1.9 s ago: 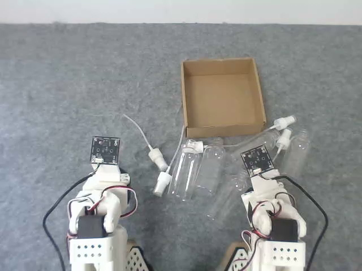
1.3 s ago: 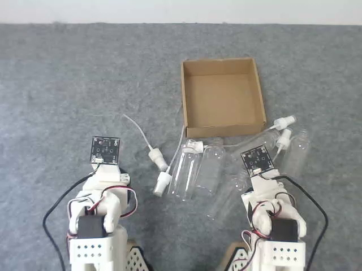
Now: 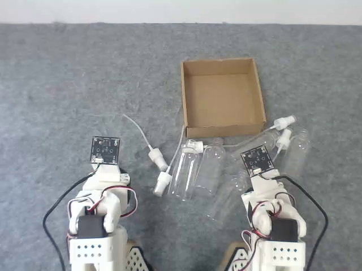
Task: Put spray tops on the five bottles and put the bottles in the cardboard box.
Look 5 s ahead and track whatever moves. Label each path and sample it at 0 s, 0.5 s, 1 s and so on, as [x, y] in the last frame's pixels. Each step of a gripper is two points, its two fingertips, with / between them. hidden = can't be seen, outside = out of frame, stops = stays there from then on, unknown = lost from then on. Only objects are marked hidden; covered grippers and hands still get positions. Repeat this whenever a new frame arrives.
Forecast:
left gripper: [113, 156]/[117, 156] [113, 156]/[117, 156] [113, 156]/[117, 156] [113, 156]/[117, 156] [113, 156]/[117, 156] [113, 156]/[117, 156] [113, 156]/[117, 156] [113, 156]/[117, 156] [115, 156]/[119, 157] [108, 157]/[112, 158] [101, 158]/[105, 158]
right gripper: [250, 171]/[254, 169] [250, 171]/[254, 169] [250, 171]/[254, 169] [250, 171]/[254, 169] [250, 171]/[254, 169] [250, 171]/[254, 169] [250, 171]/[254, 169] [250, 171]/[254, 169] [250, 171]/[254, 169] [262, 167]/[266, 166] [279, 161]/[283, 160]

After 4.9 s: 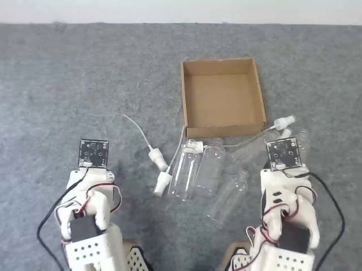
white spray top with tube: [152, 150] [152, 150] [152, 150] [152, 150] [152, 150] [152, 150] [150, 151] [136, 156] [125, 167] [124, 167] [134, 162]
clear plastic bottle: [296, 155] hidden hidden hidden hidden [319, 171] [319, 171] [319, 171] [319, 171] stops
left gripper: [101, 158]/[105, 158] [101, 158]/[105, 158] [101, 158]/[105, 158] [118, 156]/[122, 157] [135, 155]/[139, 156] [146, 150]/[150, 153] [144, 145]/[148, 147] [126, 148]/[130, 150] [112, 159]/[116, 161] [103, 179]/[107, 182] [128, 182]/[132, 183]
right gripper: [274, 164]/[278, 163] [295, 148]/[300, 148] [292, 151]/[297, 151] [300, 163]/[305, 162] [309, 175]/[313, 173] [313, 182]/[317, 180] [313, 182]/[317, 180] [313, 182]/[317, 180] [313, 182]/[317, 181] [311, 185]/[315, 183] [311, 185]/[315, 183]

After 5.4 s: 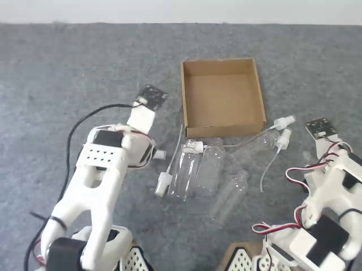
white spray top with tube: [141, 153] [141, 153] [137, 157] [138, 160] [140, 162] [129, 155] [126, 160] [126, 162] [126, 162] [118, 120] [102, 93]
left gripper: [139, 159]/[144, 160] [146, 146]/[147, 164] [142, 145]/[148, 158] [142, 145]/[152, 153] [143, 146]/[154, 151] [131, 138]/[142, 143] [126, 142]/[137, 146] [126, 144]/[136, 147] [126, 144]/[136, 147] [115, 92]/[129, 95] [88, 57]/[106, 57]
right gripper: [311, 185]/[315, 183] [311, 185]/[315, 183] [311, 186]/[315, 184] [311, 186]/[315, 185] [311, 186]/[315, 185] [311, 186]/[315, 185] [308, 174]/[322, 167] [298, 178]/[322, 166] [301, 174]/[324, 164] [249, 131]/[271, 124] [171, 133]/[192, 119]

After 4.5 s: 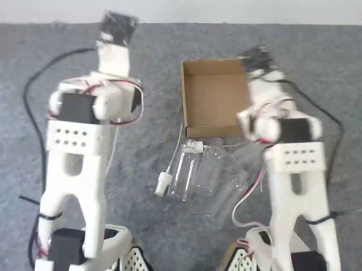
white spray top with tube: [118, 120] [102, 93] [102, 77] [107, 65] [125, 84] [142, 103] [159, 122] [159, 121] [161, 119] [169, 108] [181, 63]
clear plastic bottle: hidden hidden hidden [167, 150] [169, 148] [172, 146] [174, 143] [174, 143] [174, 143] [176, 135] [184, 95]
left gripper: [115, 92]/[129, 95] [88, 57]/[106, 57] [83, 40]/[102, 38] [84, 28]/[101, 24] [100, 46]/[118, 44] [115, 64]/[134, 63] [130, 82]/[150, 83] [127, 80]/[147, 82] [149, 89]/[167, 93] [115, 75]/[143, 78] [135, 115]/[159, 120]
right gripper: [249, 131]/[271, 124] [171, 133]/[192, 119] [148, 139]/[169, 120] [138, 145]/[159, 123] [140, 142]/[162, 122] [142, 140]/[165, 121] [144, 137]/[169, 120] [144, 138]/[169, 120] [145, 139]/[169, 121] [155, 121]/[181, 108] [163, 75]/[192, 64]

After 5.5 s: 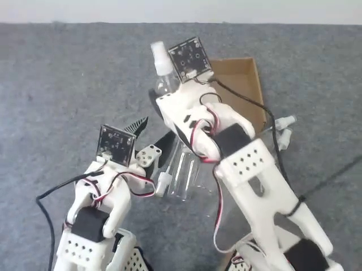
white spray top with tube: [166, 72] [178, 84] [202, 50] [203, 51] [202, 55] hidden hidden hidden [200, 59] stops
clear plastic bottle: [174, 102] [179, 112] [201, 73] [200, 72] [200, 76] [200, 77] stops
left gripper: [148, 117]/[174, 130] [149, 117]/[175, 133] [149, 119]/[155, 121] [136, 114]/[139, 115] stops
right gripper: [150, 90]/[179, 78] [156, 94]/[186, 85] [183, 56]/[209, 51] [187, 57]/[210, 54] [188, 61]/[210, 58] [187, 61]/[211, 58] [186, 61]/[212, 58] [187, 58]/[214, 55] [194, 57]/[220, 54] [218, 82]/[242, 78] [243, 113]/[262, 111]

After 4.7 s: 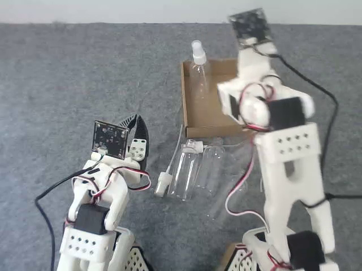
white spray top with tube: [279, 149] [279, 149] [279, 149] [279, 149] [279, 149] [278, 150] [287, 154] hidden hidden hidden hidden
clear plastic bottle: [228, 198] [228, 198] [228, 198] [228, 198] [228, 198] [228, 198] [228, 198] [229, 198] [231, 200] [233, 202] [234, 204]
right gripper: [232, 97]/[255, 94] [250, 123]/[267, 123] [263, 144]/[275, 147] [277, 154]/[285, 158] [279, 158]/[286, 162] [269, 160]/[276, 164] [288, 151]/[295, 155] [258, 143]/[265, 146] [273, 149]/[281, 151] [289, 154]/[296, 156] [301, 158]/[309, 160]

